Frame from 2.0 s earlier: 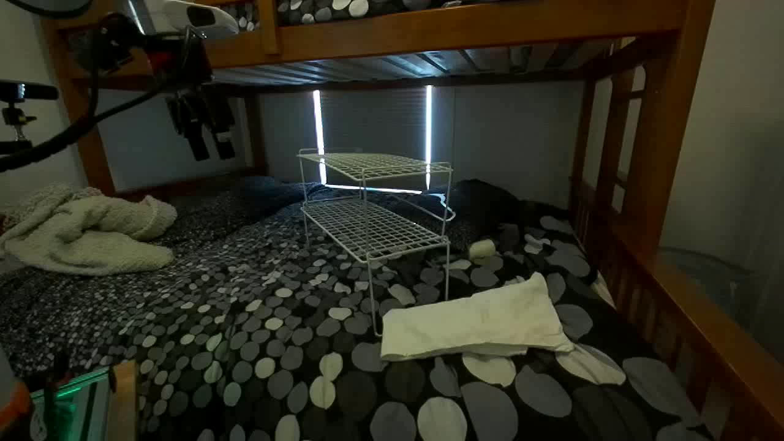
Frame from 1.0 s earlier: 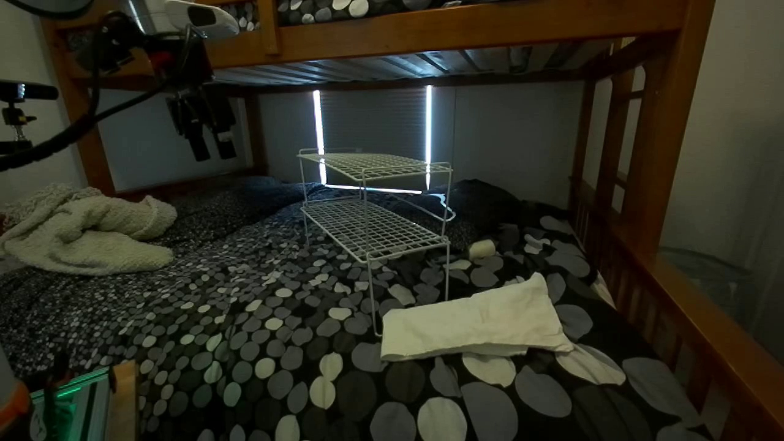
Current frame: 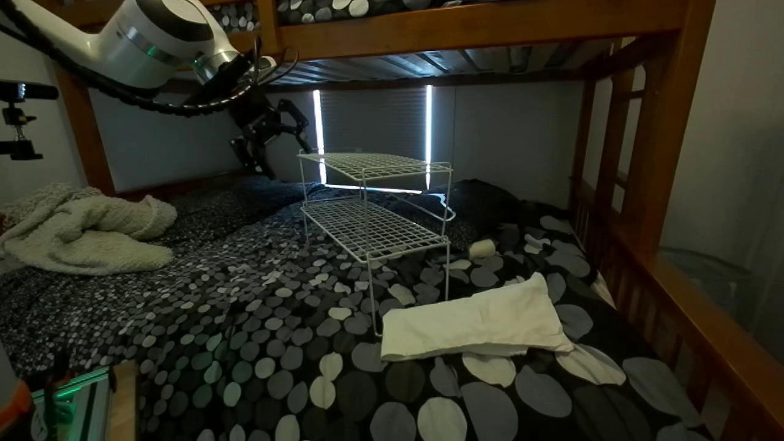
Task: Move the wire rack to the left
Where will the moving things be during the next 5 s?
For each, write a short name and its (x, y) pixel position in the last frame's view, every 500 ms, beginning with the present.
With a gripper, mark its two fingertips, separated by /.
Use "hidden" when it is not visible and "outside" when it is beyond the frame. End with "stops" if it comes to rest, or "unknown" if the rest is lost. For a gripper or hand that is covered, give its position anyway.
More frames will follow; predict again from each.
gripper: (311, 153)/(278, 178) (307, 145)/(279, 171) (310, 141)/(283, 169) (320, 135)/(301, 168) (326, 145)/(313, 179) (325, 141)/(318, 175) (329, 141)/(327, 175) (330, 142)/(327, 176) (334, 140)/(334, 174) (341, 148)/(343, 166) (345, 160)/(345, 161)

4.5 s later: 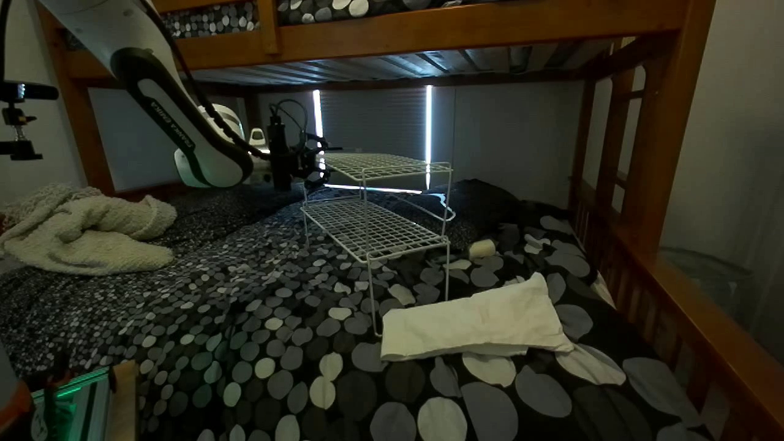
white wire rack: (372, 218) (371, 213) (370, 209) (362, 202) (337, 190) (289, 182) (255, 179) (255, 185) (251, 180) (248, 177) (245, 173)
gripper: (341, 147)/(342, 167) (345, 160)/(345, 162) (342, 155)/(342, 157) (329, 145)/(330, 147) (306, 131)/(307, 132) (263, 122)/(263, 123) (250, 118)/(250, 119) (253, 136)/(253, 138) (244, 123)/(244, 125) (239, 117)/(240, 118) (235, 113)/(236, 115)

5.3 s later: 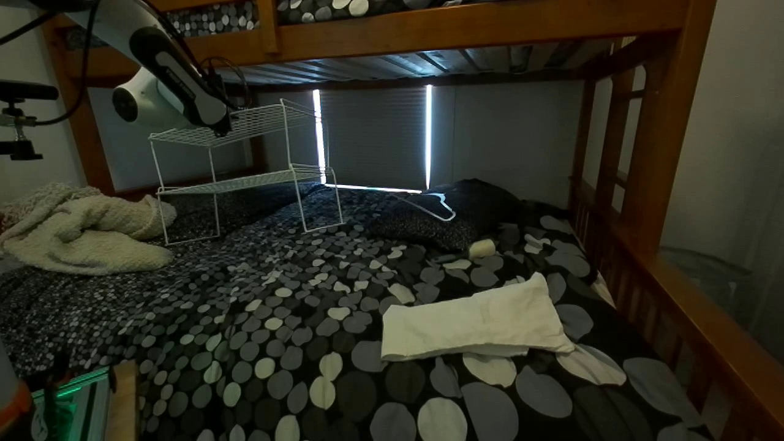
white wire rack: (243, 170) (238, 178) (225, 167) (214, 160) (211, 160) (211, 160) (218, 168) (224, 177) (230, 187) (233, 193) (233, 195)
gripper: (236, 113)/(236, 115) (235, 123)/(235, 125) (218, 111)/(218, 113) (204, 106)/(205, 108) (201, 105)/(202, 107) (201, 105)/(202, 107) (212, 121)/(213, 122) (213, 117)/(214, 119) (223, 125)/(223, 126) (232, 141)/(232, 143) (227, 148)/(228, 149)

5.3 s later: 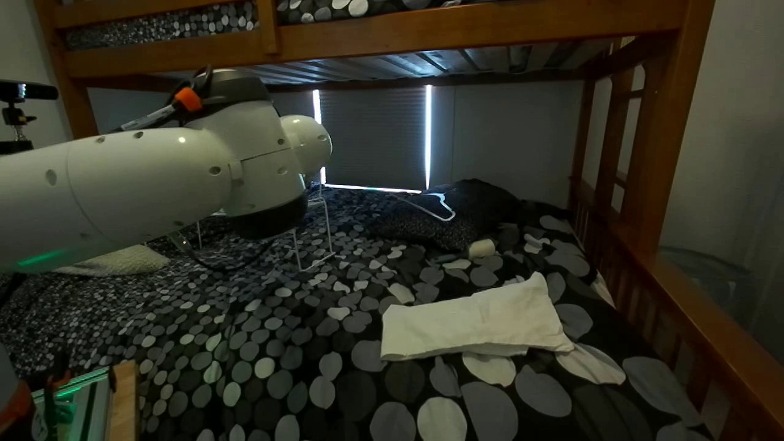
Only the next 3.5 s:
gripper: (226, 149)/(226, 151) (231, 153)/(231, 154) (234, 156)/(236, 161) (228, 150)/(234, 173) (227, 135)/(226, 164) (218, 151)/(204, 177) (215, 136)/(191, 158) (223, 140)/(192, 163)

